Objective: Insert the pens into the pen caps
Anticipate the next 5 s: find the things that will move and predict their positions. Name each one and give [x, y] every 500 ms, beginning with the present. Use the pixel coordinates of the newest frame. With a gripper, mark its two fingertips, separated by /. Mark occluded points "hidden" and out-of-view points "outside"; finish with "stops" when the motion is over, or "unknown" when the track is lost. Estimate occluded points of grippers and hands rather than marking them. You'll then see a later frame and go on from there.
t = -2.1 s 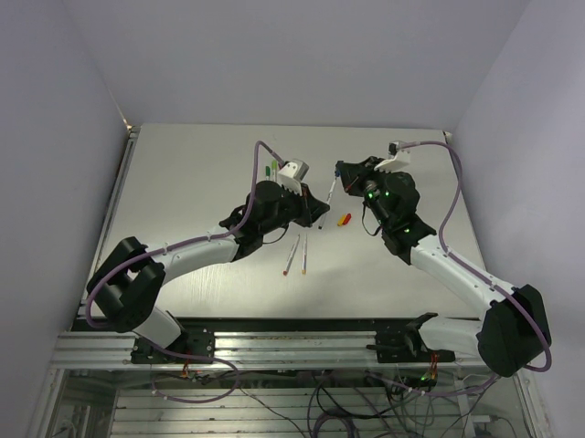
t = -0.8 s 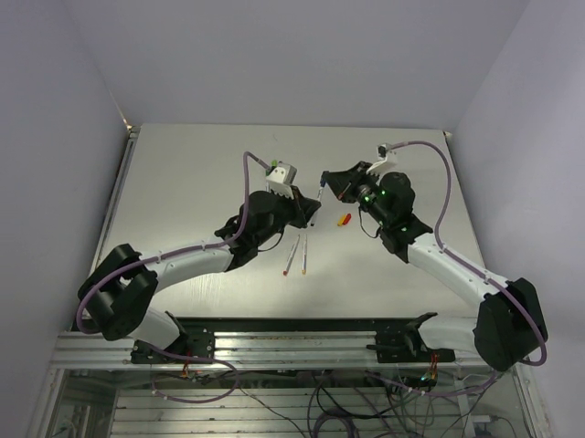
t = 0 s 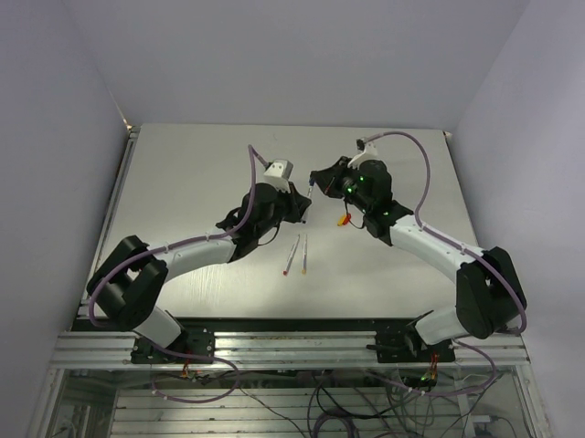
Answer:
white pen with blue tip: [308, 199] [305, 184] [311, 170] [301, 169] hidden hidden [289, 184] stops
blue pen cap: [312, 180] [307, 162] [312, 150] hidden hidden hidden hidden hidden hidden [290, 170] [290, 170]
robot's left gripper: [308, 198]/[308, 198] [306, 182]/[306, 182] [313, 176]/[313, 176] [305, 168]/[305, 168] [297, 179]/[297, 179] [295, 181]/[295, 181] [288, 186]/[292, 186] [286, 188]/[293, 189] [283, 185]/[292, 186] [287, 237]/[296, 239] [283, 247]/[298, 252]
robot's right gripper: [313, 177]/[314, 177] [309, 167]/[323, 169] [348, 161]/[366, 166] [357, 179]/[375, 184] [354, 187]/[371, 192] [353, 188]/[370, 193] [351, 190]/[368, 195] [350, 191]/[367, 195] [352, 188]/[369, 193] [354, 190]/[371, 195] [353, 194]/[370, 199]

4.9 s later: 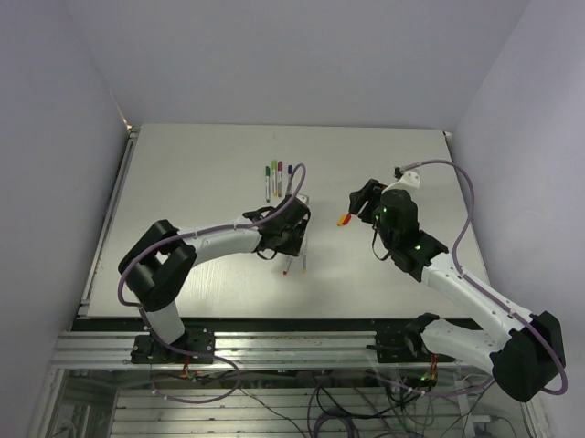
white pen with red tip: [292, 255] [292, 255] [292, 255] [288, 256] [283, 257] [275, 246] [275, 248] [276, 249] [277, 250] [280, 247] [298, 232]
red pen cap: [346, 219] [346, 219] [346, 219] [346, 219] [346, 219] [347, 219] [347, 220] [348, 220] [349, 221] [350, 222] [353, 204]
robot's left gripper: [283, 246]/[297, 251] [281, 254]/[296, 259] [284, 251]/[295, 255] [290, 253]/[290, 253] [285, 254]/[285, 254] [278, 240]/[278, 240] [277, 244]/[277, 244] [278, 247]/[278, 247] [280, 247]/[280, 247] [281, 247]/[281, 247] [298, 228]/[298, 228]
robot's right gripper: [353, 193]/[370, 199] [354, 195]/[370, 201] [353, 196]/[369, 202] [354, 196]/[370, 202] [356, 209]/[368, 213] [354, 210]/[361, 212] [347, 211]/[355, 214] [346, 215]/[354, 217] [347, 217]/[354, 219] [349, 218]/[352, 219] [356, 190]/[359, 191]

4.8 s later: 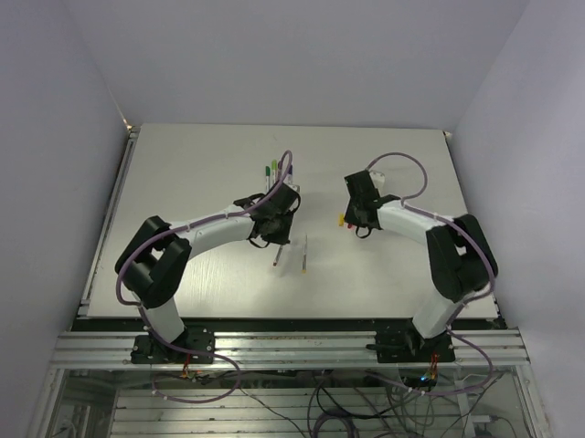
white pen with red tip: [282, 245] [316, 217] [337, 213] [337, 211] [337, 209] [337, 208] [335, 208] [332, 204] [327, 177] [318, 147] [307, 168]
red pen cap: [351, 223] [356, 182] [350, 175] [349, 174] [347, 173] [345, 179] [340, 185] [335, 182] [326, 155] [315, 119] hidden
robot's left gripper: [285, 242]/[285, 242] [318, 215]/[318, 215] [339, 211]/[339, 211] [340, 210]/[340, 210] [340, 207]/[340, 207] [339, 207]/[339, 207] [338, 206]/[338, 206] [334, 204]/[334, 204] [322, 156]/[322, 156] [320, 143]/[320, 143] [312, 163]/[312, 163]
robot's right gripper: [351, 218]/[354, 219] [357, 176]/[360, 177] [351, 171]/[353, 172] [350, 168]/[352, 169] [349, 169]/[351, 169] [346, 175]/[348, 175] [340, 180]/[342, 180] [335, 186]/[337, 186] [324, 210]/[325, 210] [336, 212]/[337, 212] [352, 203]/[353, 203]

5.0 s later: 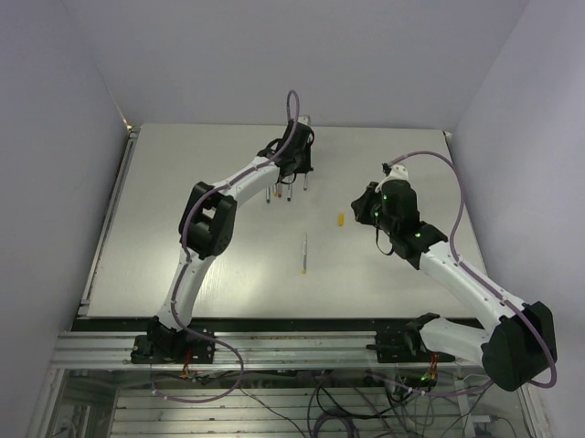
white pen with red tip: [306, 170] [298, 185] stops
white pen with yellow tip: [304, 254] [304, 254] [304, 254] [304, 254] [304, 254] [304, 254] [305, 253] [305, 251] [298, 249] [284, 246] [286, 248]
robot's left gripper: [310, 167]/[310, 167] [303, 182]/[303, 182] [299, 187]/[302, 187] [297, 186]/[304, 186] [295, 174]/[306, 174] [292, 236]/[313, 243] [292, 245]/[313, 253] [292, 253]/[307, 260] [299, 255]/[299, 255] [283, 253]/[283, 253] [284, 253]/[284, 253]
robot's right gripper: [353, 203]/[354, 203] [355, 203]/[356, 203] [355, 206]/[356, 206] [356, 207]/[357, 207] [360, 206]/[362, 207] [360, 206]/[364, 207] [361, 208]/[366, 210] [362, 207]/[366, 209] [360, 213]/[364, 214] [343, 215]/[354, 217] [334, 214]/[347, 215]

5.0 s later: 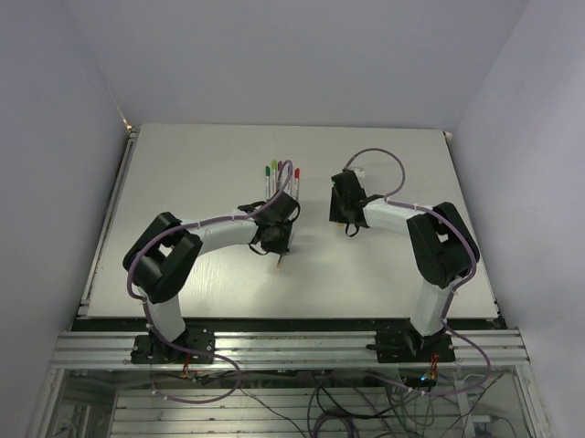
white pen with yellow tip: [286, 248] [287, 248] [288, 246] [317, 221] [336, 210] [342, 206] [344, 205] [343, 206] [342, 205] [340, 205] [334, 207]
yellow pen cap: [341, 220] [340, 220] [342, 225] [348, 193] [358, 179] [359, 175] [357, 174] [356, 174] [353, 178] [345, 184] [336, 187]
robot's left gripper: [284, 253]/[284, 253] [285, 252]/[285, 252] [285, 250]/[285, 250] [319, 227]/[319, 227] [340, 216]/[340, 216] [342, 214]/[342, 214] [343, 214]/[343, 214] [342, 216]/[342, 216] [342, 215]/[342, 215] [341, 213]/[341, 213] [333, 211]/[333, 211]
robot's right gripper: [335, 215]/[347, 216] [340, 215]/[342, 215] [342, 219]/[343, 219] [350, 183]/[352, 183] [364, 168]/[366, 169] [366, 167]/[367, 168] [364, 165]/[366, 165] [362, 164]/[363, 165] [359, 168]/[360, 168] [349, 174]/[351, 175] [337, 178]/[339, 178]

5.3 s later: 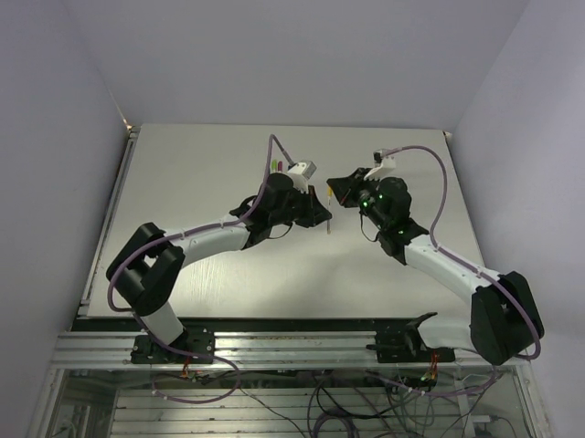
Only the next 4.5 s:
white pen with yellow tip: [329, 209] [330, 196] [327, 189] [320, 190] [311, 188] [303, 186] stops
yellow pen cap: [330, 190] [330, 176] [327, 168] [324, 171] hidden hidden hidden [309, 174] stops
robot's left gripper: [329, 213]/[329, 213] [326, 211]/[326, 211] [329, 190]/[329, 190] [324, 191]/[324, 191] [306, 187]/[306, 187] [306, 192]/[306, 192] [307, 194]/[313, 194] [301, 185]/[309, 185] [267, 179]/[277, 178] [206, 185]/[217, 181]
robot's right gripper: [329, 183]/[330, 183] [326, 181]/[327, 181] [331, 166]/[346, 167] [378, 171]/[394, 178] [384, 197]/[399, 205] [383, 201]/[397, 210] [381, 203]/[397, 213] [391, 193]/[411, 205] [409, 199]/[431, 215] [417, 208]/[439, 226]

